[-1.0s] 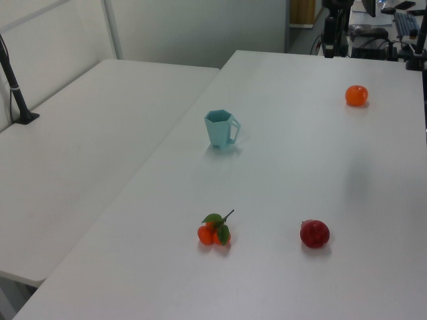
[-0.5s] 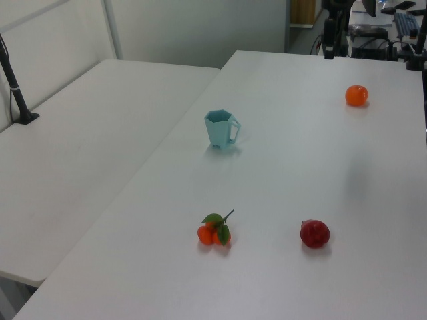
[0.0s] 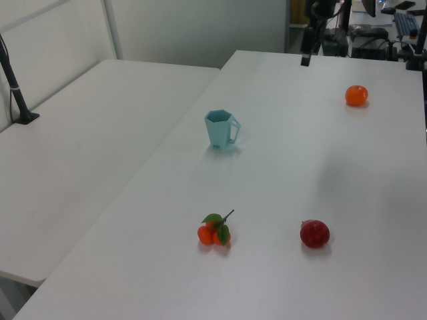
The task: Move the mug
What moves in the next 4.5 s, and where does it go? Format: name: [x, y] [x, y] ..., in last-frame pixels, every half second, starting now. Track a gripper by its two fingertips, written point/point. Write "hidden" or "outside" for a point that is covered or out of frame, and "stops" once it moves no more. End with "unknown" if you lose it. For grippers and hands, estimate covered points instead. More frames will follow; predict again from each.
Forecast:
light blue hexagonal mug: [222, 129] [222, 129] [222, 129] [222, 129] [220, 129] [222, 120] [246, 112] [280, 123] [294, 134] [300, 139]
gripper: [313, 53]/[305, 65] [280, 72]/[271, 85] [255, 100]/[246, 114] [242, 124]/[235, 135] [235, 132]/[232, 136] [232, 125]/[230, 129] [258, 111]/[255, 115] [301, 131]/[299, 135] [312, 140]/[309, 145] [328, 129]/[321, 146]

